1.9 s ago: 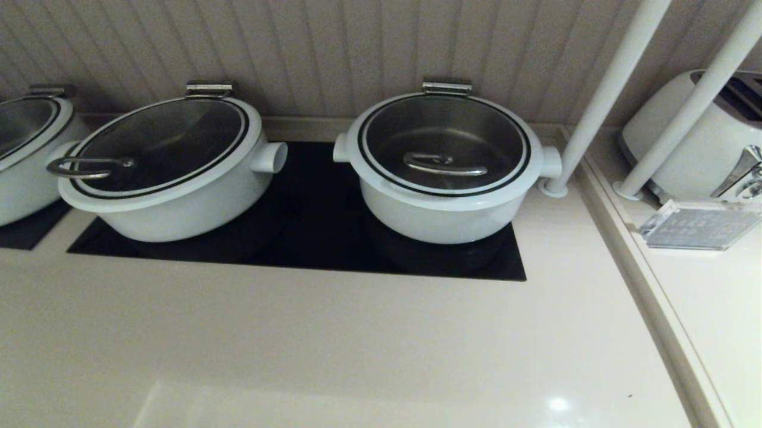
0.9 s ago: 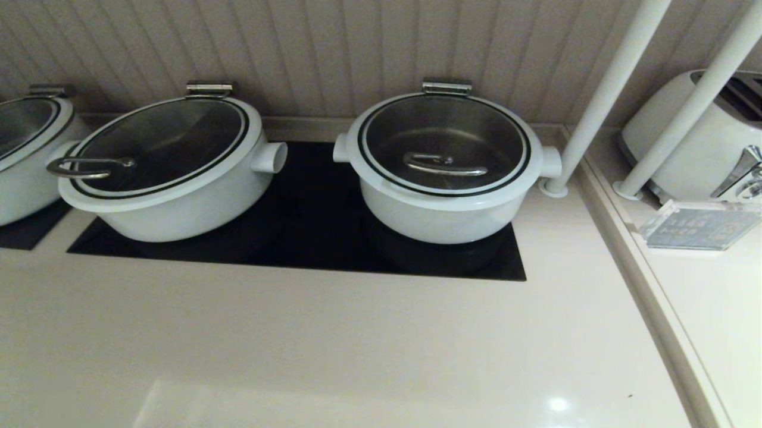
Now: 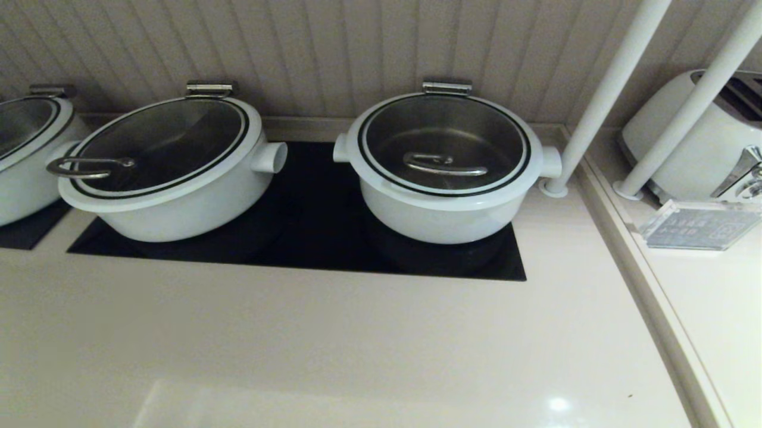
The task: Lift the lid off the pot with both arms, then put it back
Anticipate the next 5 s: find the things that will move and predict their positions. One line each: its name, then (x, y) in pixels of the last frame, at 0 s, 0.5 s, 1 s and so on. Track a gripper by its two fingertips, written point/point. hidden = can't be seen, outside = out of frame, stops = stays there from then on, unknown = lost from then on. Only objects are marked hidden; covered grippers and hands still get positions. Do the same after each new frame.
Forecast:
robot's right gripper: outside outside outside (682, 287)/(683, 284) (531, 224)/(532, 222) (458, 196)/(459, 194) (442, 183)/(444, 181) (437, 173)/(438, 172) (442, 165)/(444, 164) (444, 156)/(446, 155) (445, 145)/(446, 144)

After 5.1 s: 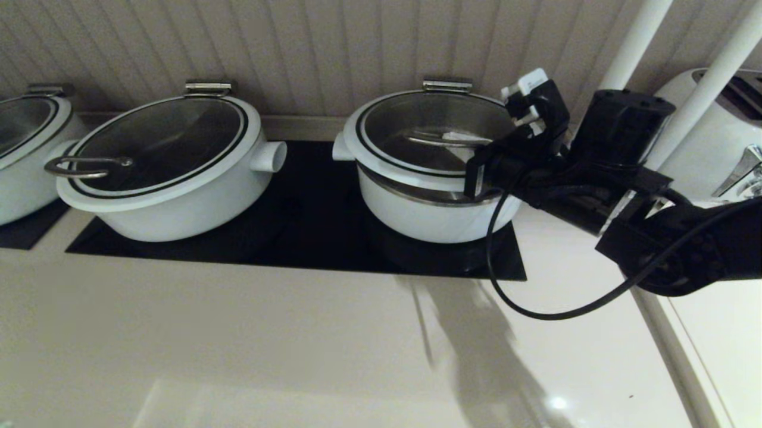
glass pot lid with white rim: (445, 139) (445, 138) (445, 134) (445, 128) stops
robot's left gripper: outside outside (88, 173)/(91, 174) (196, 137)/(198, 138) (282, 159)/(284, 160) (339, 163)/(341, 164) (365, 167)/(367, 168) (380, 156)/(382, 157) (388, 146)/(390, 147) (389, 135)/(391, 135) (386, 132)/(388, 133)
robot's right gripper: (445, 144)/(447, 143) (448, 138)/(450, 137) (451, 126)/(453, 125) (449, 109)/(451, 108) (454, 99)/(456, 98) stops

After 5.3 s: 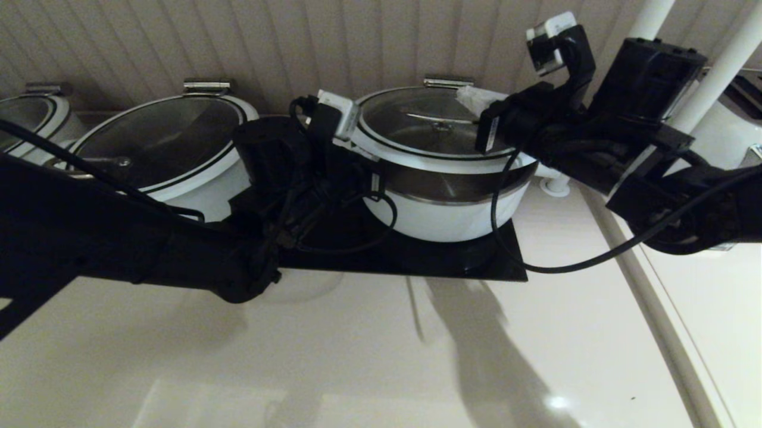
robot's left gripper: (386, 133)/(388, 133) (387, 133)/(388, 134) (387, 130)/(389, 130) (387, 130)/(388, 130) (385, 128)/(387, 129) (386, 128)/(387, 129) (385, 129)/(387, 130) (385, 130)/(387, 130) (385, 130)/(387, 131) (383, 140)/(385, 140) (363, 156)/(365, 157)
robot's right gripper: (458, 100)/(460, 99) (468, 108)/(470, 107) (489, 136)/(491, 134) (507, 170)/(509, 168) (513, 201)/(515, 200) (509, 201)/(511, 200) (502, 183)/(504, 182) (498, 180)/(500, 179) (498, 168)/(499, 167) (500, 161)/(502, 160) (500, 160)/(502, 159)

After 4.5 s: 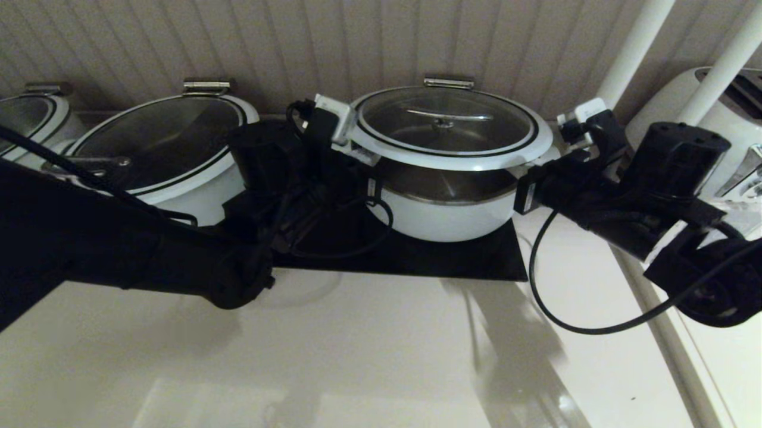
robot's left gripper: (383, 139)/(385, 139) (366, 155)/(368, 156) (276, 185)/(278, 186) (194, 283)/(196, 284) (142, 354)/(144, 355) outside outside outside outside outside outside

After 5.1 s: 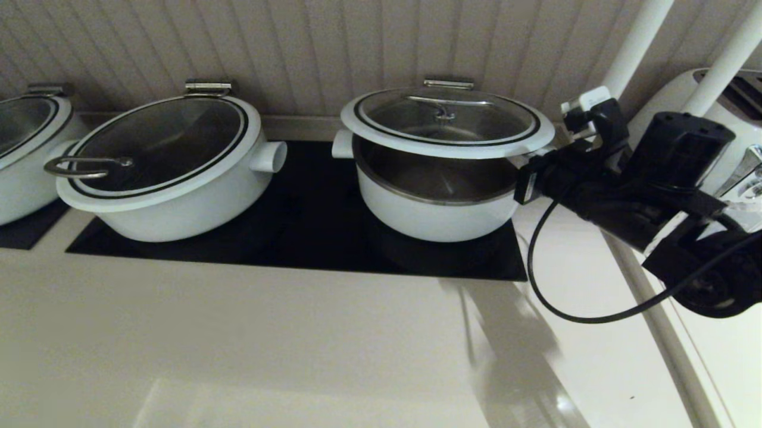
glass pot lid with white rim: (448, 121) (448, 120) (448, 117) (450, 110) (452, 101) (454, 85) (457, 70) (460, 59) (463, 50) (466, 32) (467, 14)
robot's right gripper: (501, 149)/(503, 148) (501, 146)/(503, 145) (503, 142)/(505, 142) (506, 128)/(508, 127) (510, 120)/(512, 120) (517, 99)/(520, 98) (525, 81)/(527, 80) (533, 65)/(535, 64) (543, 57)/(545, 57) (546, 35)/(548, 34) (547, 9)/(549, 8)

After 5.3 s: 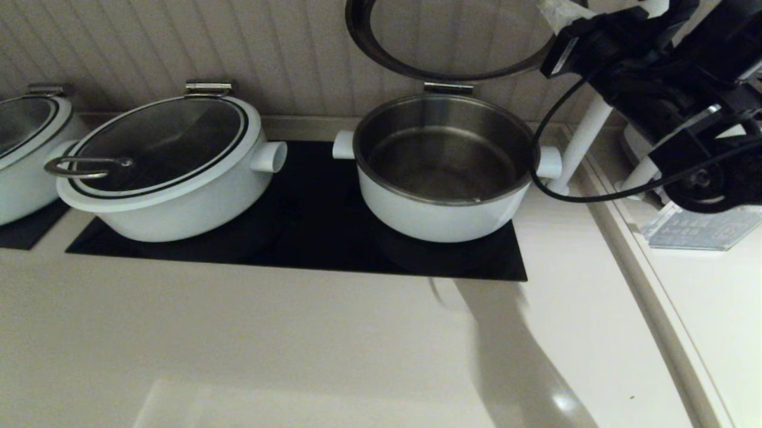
robot's right gripper: (545, 6)/(547, 5) (542, 8)/(544, 8) (541, 10)/(543, 10) (544, 15)/(547, 14) (551, 24)/(553, 23) (551, 56)/(553, 55) (567, 73)/(569, 72) (597, 56)/(600, 55) (624, 34)/(627, 33) outside outside

